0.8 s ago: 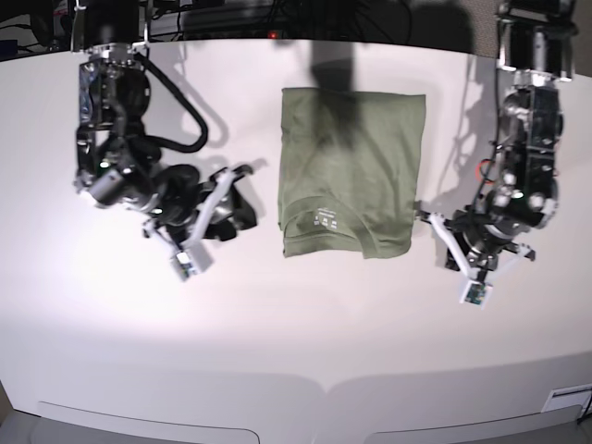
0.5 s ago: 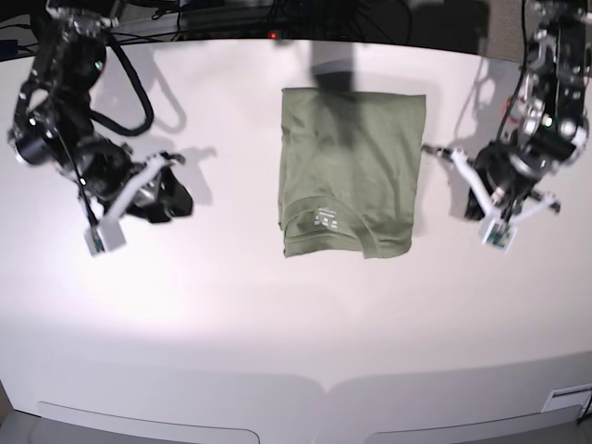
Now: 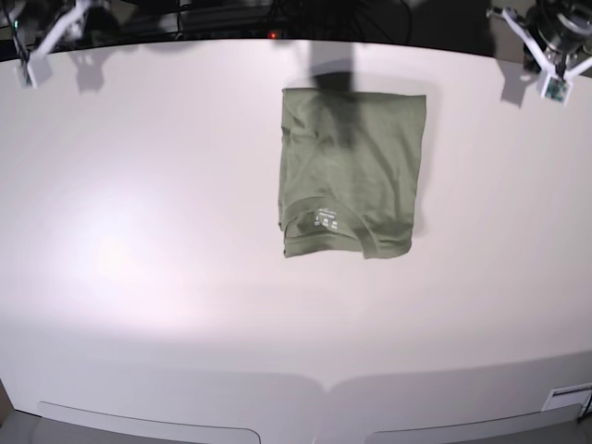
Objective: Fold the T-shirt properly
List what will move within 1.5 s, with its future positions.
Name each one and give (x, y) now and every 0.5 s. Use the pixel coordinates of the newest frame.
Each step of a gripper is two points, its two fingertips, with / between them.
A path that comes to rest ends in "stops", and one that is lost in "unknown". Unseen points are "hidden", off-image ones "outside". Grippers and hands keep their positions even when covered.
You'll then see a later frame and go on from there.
robot's left gripper: (526, 60)/(526, 60) outside outside outside
robot's right gripper: (112, 30)/(96, 37) outside outside outside

